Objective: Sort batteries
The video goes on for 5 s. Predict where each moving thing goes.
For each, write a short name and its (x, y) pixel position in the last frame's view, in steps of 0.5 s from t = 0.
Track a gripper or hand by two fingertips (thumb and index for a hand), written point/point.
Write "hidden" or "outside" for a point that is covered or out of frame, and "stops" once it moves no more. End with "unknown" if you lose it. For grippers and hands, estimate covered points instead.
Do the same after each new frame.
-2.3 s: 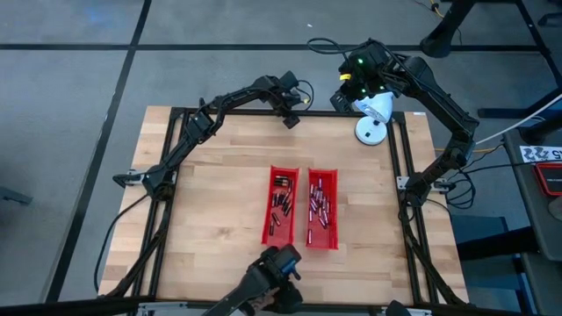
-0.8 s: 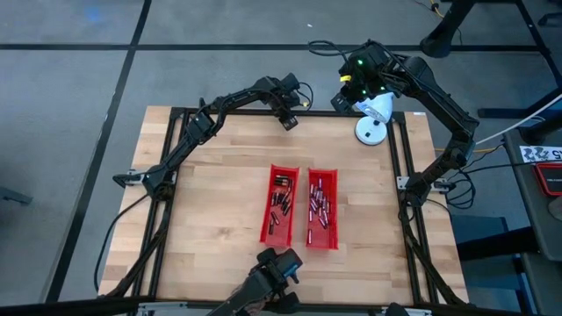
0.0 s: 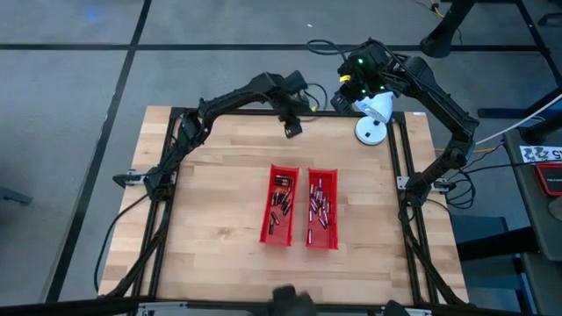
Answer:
purple battery: hidden hidden (315, 193) (313, 205) (313, 217) stops
robot's left gripper: (297, 128)/(297, 130) (315, 170)/(314, 172) (317, 183)/(317, 185) (320, 192)/(318, 197) (310, 166)/(308, 175) (266, 121)/(270, 129) (221, 98)/(229, 103) (194, 128)/(203, 131) (196, 122)/(203, 126) (194, 125)/(199, 130) (193, 131)/(198, 139)
robot's right gripper: (337, 94)/(337, 93) (337, 93)/(337, 93) (335, 90)/(335, 90) (333, 94)/(333, 93) (334, 93)/(335, 93) (336, 89)/(337, 89) (332, 99)/(332, 99) (320, 101)/(320, 101) stops

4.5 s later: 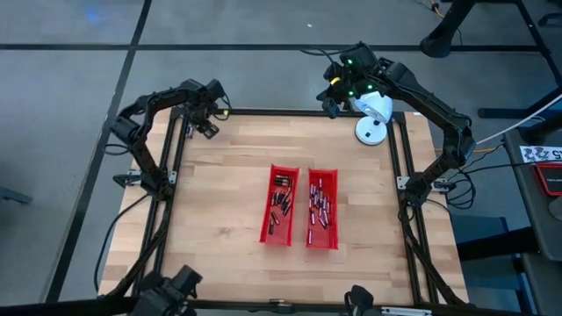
hand on the left: outside (161, 301)/(148, 294) (162, 293)/(150, 283) (162, 292)/(149, 281) (163, 292)/(150, 281) (164, 291)/(151, 281) (167, 296)/(155, 287) (167, 297)/(156, 289) (167, 297)/(155, 288) (166, 296)/(154, 287) (164, 294)/(151, 283)
robot's left gripper: (194, 125)/(199, 130) (193, 131)/(198, 139) (192, 127)/(194, 137) (190, 127)/(193, 138) (188, 129)/(190, 139) (188, 129)/(190, 140) (191, 135)/(193, 144) (192, 138)/(194, 145) (192, 139)/(193, 144) (191, 136)/(193, 144) (187, 133)/(189, 143)

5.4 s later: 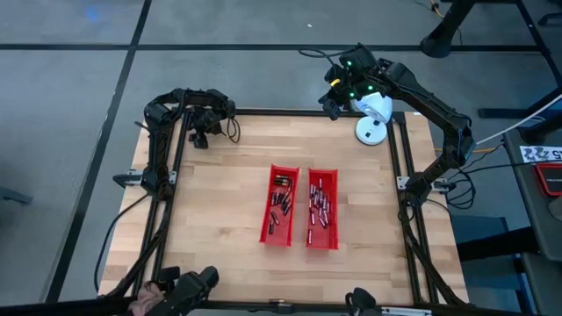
purple battery: hidden hidden hidden hidden (203, 149) (203, 155) (204, 162) (204, 170) (205, 178) (206, 186) (207, 196)
robot's left gripper: (188, 131)/(189, 141) (189, 133)/(189, 142) (190, 136)/(190, 139) (194, 135)/(194, 137) (207, 133)/(208, 134) (241, 156)/(241, 157) (262, 182)/(262, 184) (281, 194)/(281, 197) (262, 185)/(262, 192) (216, 172)/(218, 179) (203, 186)/(204, 193)
robot's right gripper: (320, 101)/(320, 101) (319, 103)/(319, 102) (319, 103)/(319, 102) (319, 103)/(319, 102) (319, 103)/(319, 102) (319, 103)/(319, 103) (322, 106)/(322, 106) (324, 113)/(324, 113) (321, 115)/(321, 115) (313, 125)/(313, 125) (313, 122)/(313, 121)

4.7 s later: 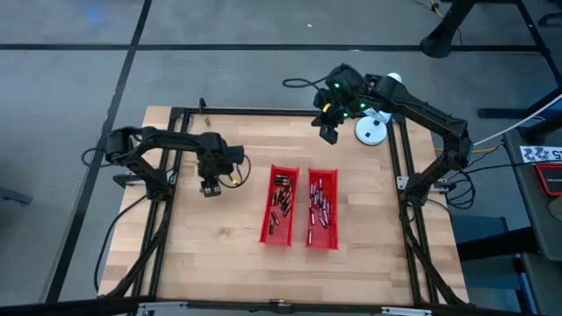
purple battery: (206, 189) (207, 200) (208, 206) hidden hidden hidden hidden (316, 190) stops
robot's left gripper: (205, 179)/(207, 186) (206, 191)/(207, 199) (208, 203)/(208, 210) (215, 203)/(215, 204) (254, 176)/(255, 177) (307, 153)/(307, 155) (327, 177)/(328, 178) (327, 180)/(328, 184) (317, 152)/(319, 157) (238, 109)/(245, 113) (209, 114)/(217, 113)
robot's right gripper: (312, 125)/(312, 124) (313, 121)/(313, 121) (313, 121)/(313, 120) (312, 120)/(313, 120) (315, 114)/(315, 114) (326, 101)/(326, 101) (336, 103)/(336, 103) (339, 113)/(339, 113) stops

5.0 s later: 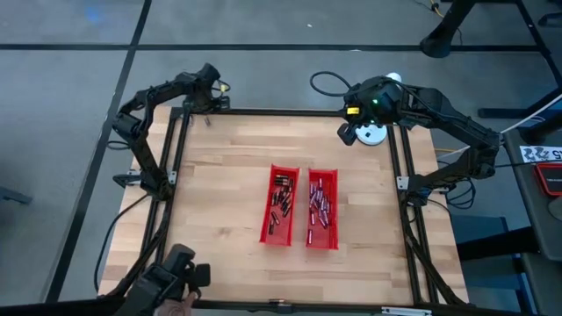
black and copper battery: (207, 121) (207, 121) (207, 121) (207, 121) hidden hidden hidden hidden (276, 214) (280, 217) (281, 218)
robot's left gripper: (209, 114)/(217, 113) (204, 122)/(211, 120) (207, 122)/(214, 119) (209, 124)/(211, 124) (214, 127)/(217, 127) (255, 135)/(256, 136) (273, 176)/(274, 177) (276, 197)/(278, 198) (274, 212)/(277, 212) (273, 204)/(280, 206) (206, 124)/(215, 125)
robot's right gripper: (338, 113)/(338, 113) (338, 113)/(338, 112) (332, 116)/(333, 116) (330, 131)/(330, 130) (327, 132)/(327, 132) (322, 128)/(322, 128) (319, 125)/(319, 125) (324, 136)/(324, 136) (323, 139)/(323, 139) (319, 136)/(319, 136) (310, 128)/(310, 128)

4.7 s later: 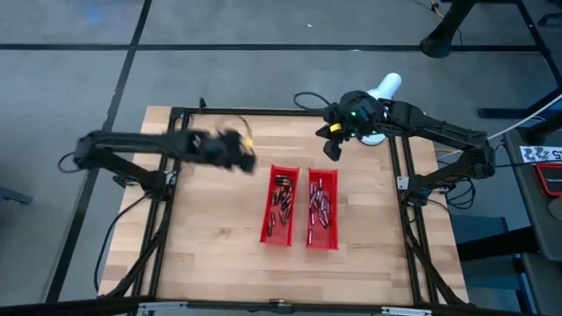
hand on the left: outside outside (156, 295)/(145, 285) (161, 285)/(149, 274) (166, 279)/(156, 268) (166, 277)/(156, 266) (168, 279)/(158, 269) (169, 279)/(159, 268) (167, 274)/(158, 263) (169, 276)/(160, 265) (171, 277)/(161, 266)
robot's left gripper: (253, 167)/(261, 170) (202, 121)/(211, 122) (192, 120)/(196, 128) (185, 119)/(187, 127) (195, 116)/(196, 124) (190, 116)/(190, 124) (192, 120)/(192, 128) stops
robot's right gripper: (317, 134)/(317, 134) (307, 128)/(307, 127) (309, 124)/(309, 124) (314, 126)/(314, 126) (318, 120)/(318, 119) (320, 124)/(320, 123) (321, 124)/(321, 124) (320, 124)/(320, 124) (322, 128)/(322, 128) (326, 132)/(326, 132) (327, 134)/(327, 134)

